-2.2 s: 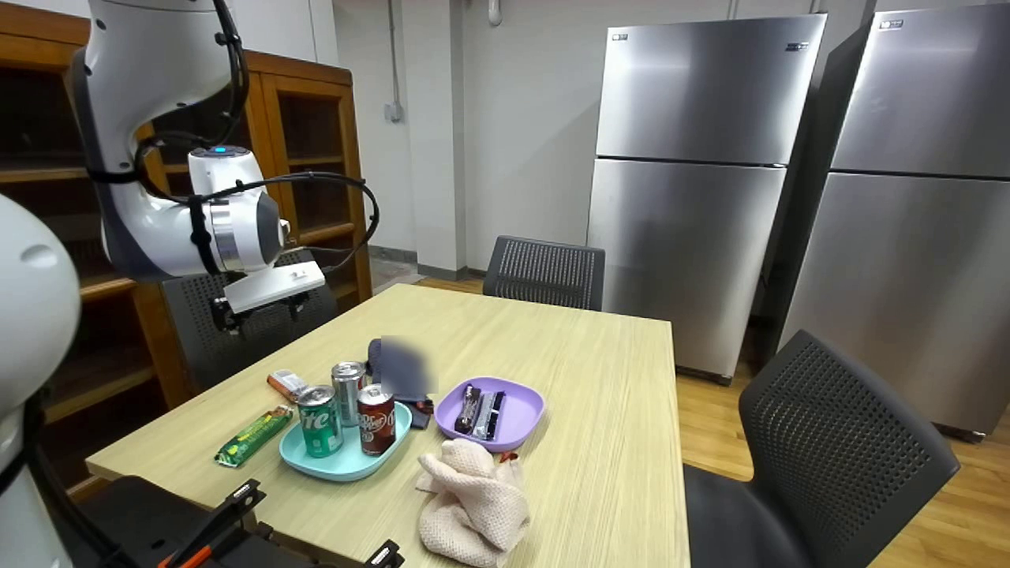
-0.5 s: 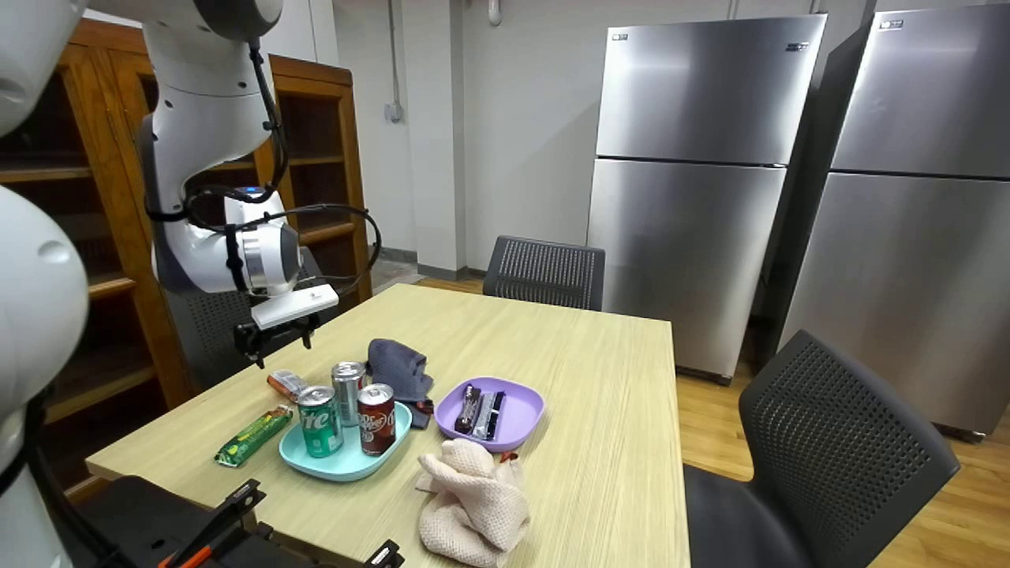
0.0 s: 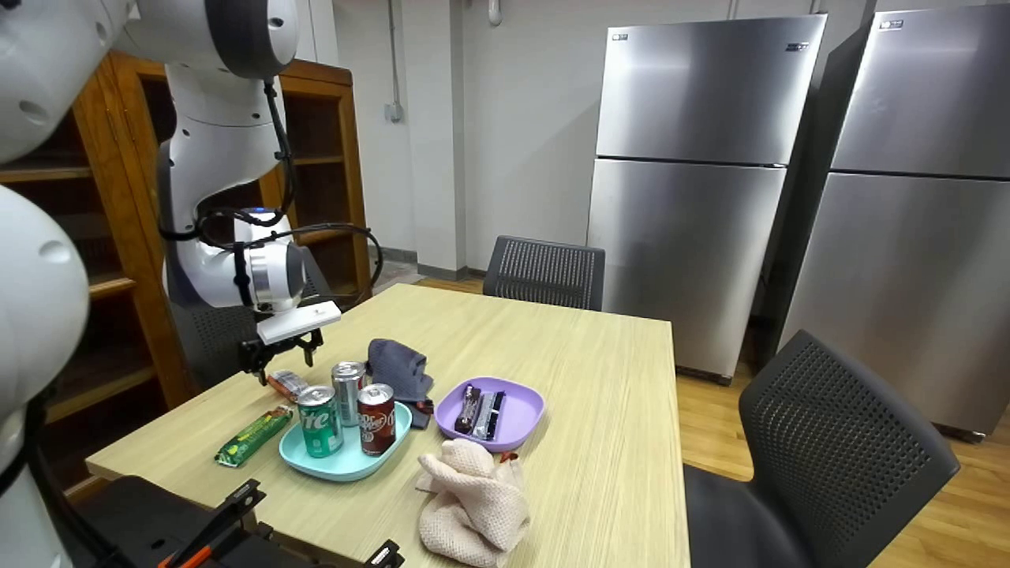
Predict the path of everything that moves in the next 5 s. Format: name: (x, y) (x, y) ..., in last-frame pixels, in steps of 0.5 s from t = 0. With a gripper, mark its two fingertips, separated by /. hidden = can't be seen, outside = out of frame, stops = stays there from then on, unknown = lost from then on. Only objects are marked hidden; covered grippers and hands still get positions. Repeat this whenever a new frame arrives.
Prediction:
silver and orange snack bar: (290, 387) (290, 386) (292, 385) (299, 368) (317, 333) (358, 321) (398, 333) (427, 349) (457, 360) (487, 374) (507, 389)
gripper: (307, 363)/(267, 382) (309, 367)/(269, 385) (300, 375)/(281, 384) (302, 360)/(285, 369) (324, 327)/(307, 336) (365, 315)/(348, 323) (406, 327)/(388, 334) (437, 342)/(418, 348) (469, 353)/(449, 357) (500, 365)/(479, 368) (525, 380)/(504, 382)

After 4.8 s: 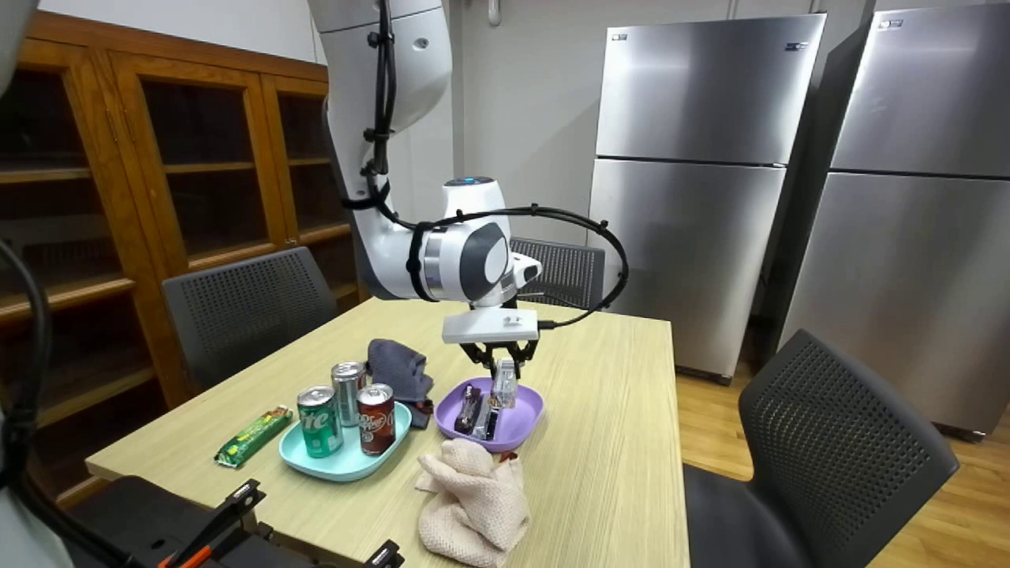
silver and orange snack bar: (503, 383) (512, 397) (510, 400) (508, 403) (507, 406) (510, 413) stops
gripper: (516, 375)/(495, 377) (528, 388)/(507, 389) (521, 394)/(500, 394) (523, 393)/(502, 393) (522, 395)/(502, 394) (526, 393)/(491, 394) (502, 365)/(457, 373) (458, 339)/(413, 351) (435, 331)/(390, 345) (436, 332)/(391, 346) (411, 330)/(363, 339)

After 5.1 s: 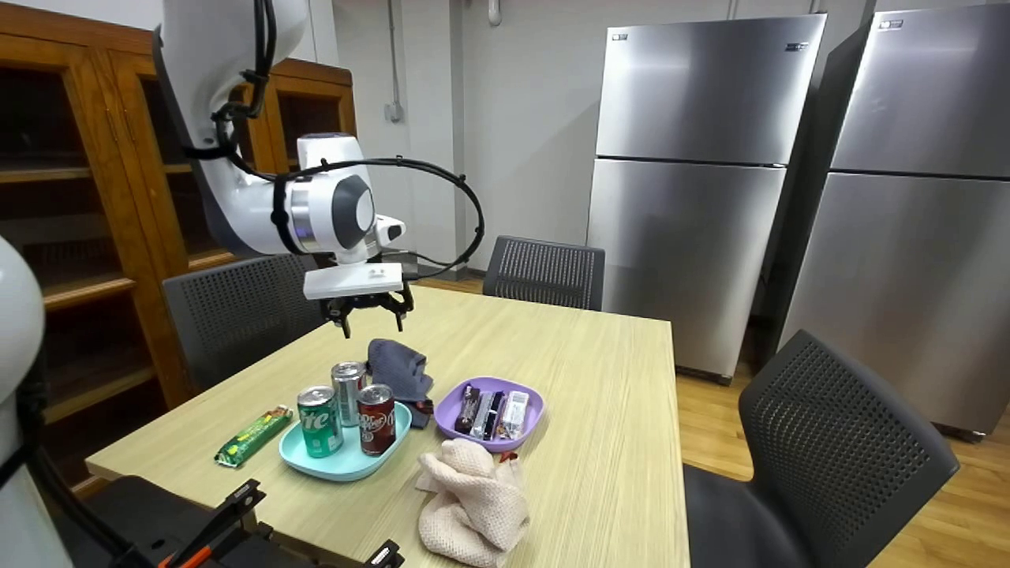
green granola bar: (254, 435) (254, 435) (254, 435) (254, 435) (254, 435) (254, 435) (254, 435) (254, 435) (254, 435) (255, 426) (255, 407)
gripper: (399, 327)/(351, 335) (348, 312)/(299, 318) (292, 327)/(240, 332) (258, 359)/(207, 357) (260, 386)/(211, 382) (270, 399)/(222, 395) (274, 410)/(226, 407) (275, 427)/(225, 424) (277, 433)/(230, 430) (268, 439)/(245, 437) (268, 415)/(248, 415)

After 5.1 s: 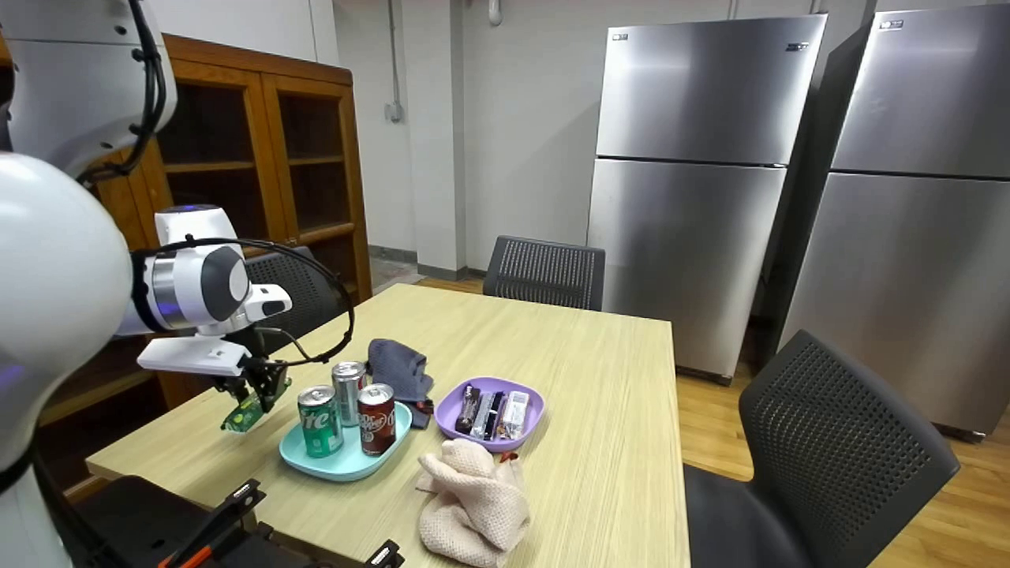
green granola bar: (256, 404) (287, 357) (320, 336) (347, 326) (388, 335) (419, 349) (446, 365) (473, 381) (481, 394) (490, 397) (491, 398)
gripper: (268, 409)/(248, 408) (297, 361)/(278, 361) (331, 342)/(313, 341) (358, 330)/(340, 329) (398, 338)/(380, 336) (436, 356)/(418, 354) (469, 373)/(450, 372) (485, 386)/(467, 385) (494, 398)/(476, 397) (504, 400)/(477, 400) (508, 383)/(463, 381)

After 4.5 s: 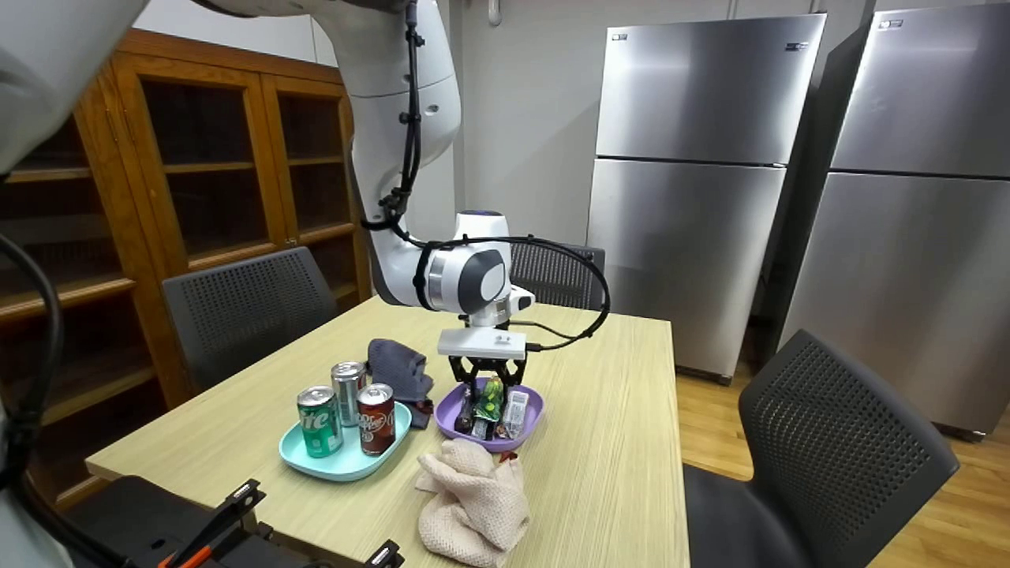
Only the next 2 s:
gripper: (505, 400)/(476, 399) (508, 381)/(463, 380) (482, 374)/(436, 365) (450, 377)/(403, 365) (423, 370)/(374, 355)

